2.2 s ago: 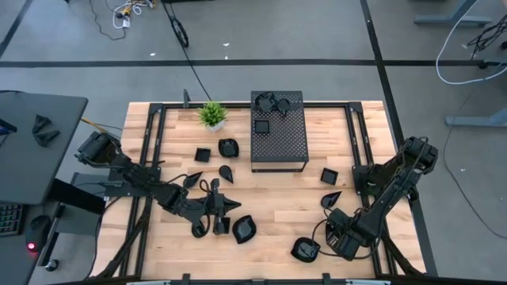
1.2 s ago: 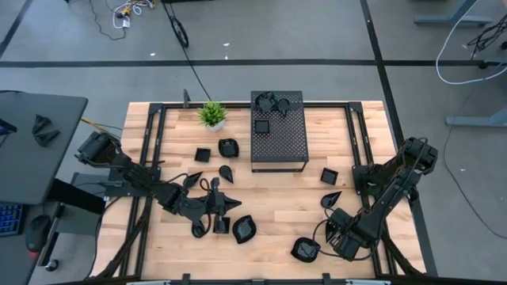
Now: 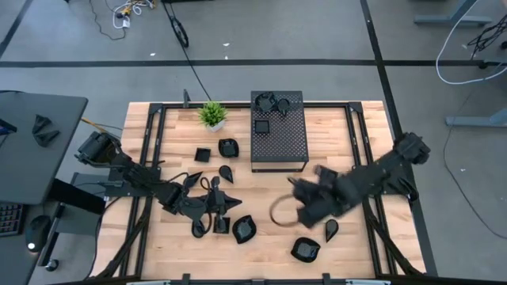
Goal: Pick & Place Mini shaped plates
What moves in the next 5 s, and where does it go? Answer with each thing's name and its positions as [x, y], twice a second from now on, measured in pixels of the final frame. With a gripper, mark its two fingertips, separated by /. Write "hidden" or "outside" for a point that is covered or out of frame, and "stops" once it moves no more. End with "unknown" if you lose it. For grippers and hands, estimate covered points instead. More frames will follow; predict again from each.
robot's right gripper: [300, 193]/[300, 193] [261, 134]/[261, 134] [259, 130]/[259, 130] [263, 131]/[263, 131] [265, 129]/[265, 129] [264, 131]/[265, 130] [261, 132]/[262, 128] [264, 136]/[265, 129] [268, 190]/[269, 185] [287, 243]/[287, 239] [295, 229]/[295, 219]

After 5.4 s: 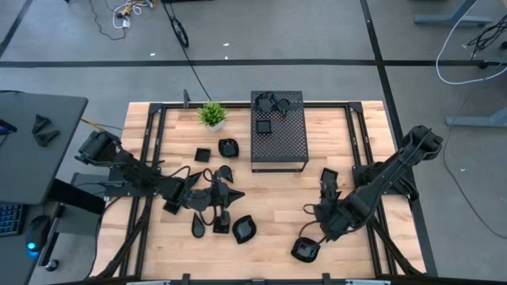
black teardrop plate: [330, 199] hidden hidden hidden hidden hidden hidden hidden hidden [280, 150] [275, 133]
robot's right gripper: [325, 216]/[321, 198] [334, 213]/[328, 196] [333, 207]/[327, 191] [332, 206]/[327, 190] [331, 205]/[326, 189] [327, 206]/[323, 192] [327, 205]/[323, 193] [323, 207]/[321, 193] [298, 199]/[300, 185] [272, 149]/[281, 140] [268, 138]/[277, 132]

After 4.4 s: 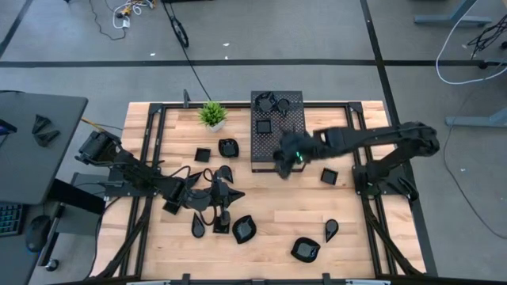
black teardrop plate: [280, 155] [278, 127] [263, 157] [278, 198] [292, 206] [297, 203] [297, 201] [295, 202] [294, 202] hidden hidden
robot's left gripper: [244, 194]/[245, 194] [244, 194]/[245, 194] [248, 193]/[248, 194] [247, 195]/[248, 204] stops
robot's right gripper: [273, 160]/[281, 150] [270, 133]/[279, 127] [255, 162]/[262, 153] [269, 207]/[276, 199] [286, 210]/[295, 205] [290, 202]/[299, 198] [290, 201]/[298, 198] [289, 202]/[297, 198] [287, 206]/[297, 197] [289, 216]/[301, 203] [288, 221]/[302, 210]

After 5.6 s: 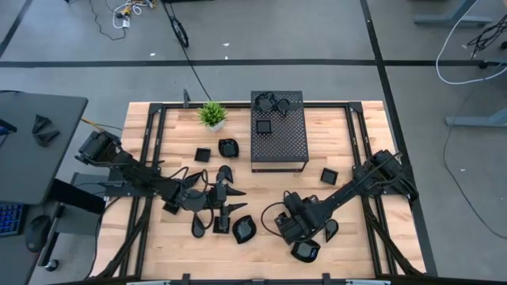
black teardrop plate: hidden hidden hidden [286, 210] [282, 163] [279, 121] [278, 106] stops
robot's right gripper: [283, 212]/[297, 204] [285, 209]/[296, 203] [285, 209]/[295, 204] [281, 216]/[290, 211] [277, 169]/[286, 164] [275, 120]/[284, 117] [279, 108]/[288, 107] stops

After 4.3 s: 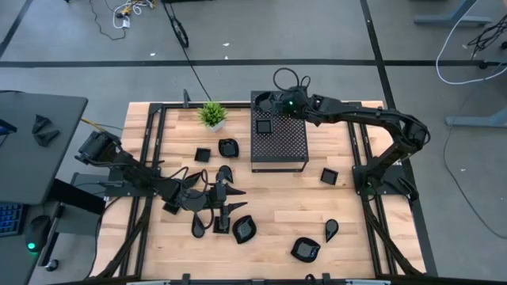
robot's right gripper: [280, 105]/[289, 105] [279, 106]/[288, 106] [278, 106]/[289, 106] [276, 111]/[285, 109] [278, 108]/[282, 107] [285, 108]/[286, 108] [285, 102]/[285, 102] [286, 104]/[286, 104] [288, 104]/[288, 104] [288, 104]/[289, 104] [282, 116]/[282, 116]

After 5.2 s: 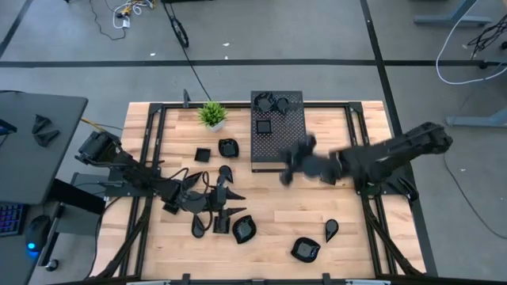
black square plate: [221, 225] [221, 225] [221, 225] [221, 225] [222, 224] [223, 223] [224, 224] [226, 223] [231, 202] [254, 152] [266, 126]
robot's left gripper: [245, 200]/[246, 209] [240, 225]/[238, 235] [218, 239]/[215, 248] [221, 233]/[219, 242] [219, 228]/[218, 235] [220, 230]/[219, 232] [221, 232]/[221, 232] [222, 230]/[222, 230] [228, 209]/[228, 209] [256, 159]/[256, 159] [265, 133]/[265, 133]
robot's right gripper: [277, 153]/[277, 152] [279, 222]/[279, 221] stops

